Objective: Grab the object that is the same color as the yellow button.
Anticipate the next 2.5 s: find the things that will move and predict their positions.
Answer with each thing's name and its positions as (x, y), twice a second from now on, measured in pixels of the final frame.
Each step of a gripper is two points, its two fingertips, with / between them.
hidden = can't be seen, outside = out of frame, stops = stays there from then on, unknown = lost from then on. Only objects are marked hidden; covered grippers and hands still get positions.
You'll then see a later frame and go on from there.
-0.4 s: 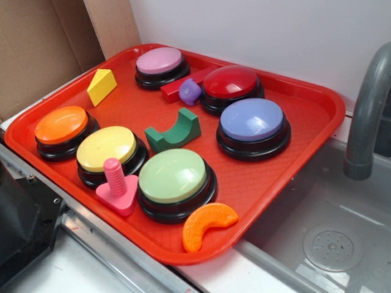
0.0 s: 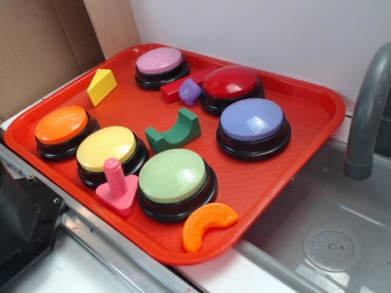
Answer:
robot's right gripper: outside (14, 3)/(47, 7) (43, 31)/(82, 33) (68, 70)/(105, 67) (85, 94)/(120, 92) (96, 91)/(115, 89)

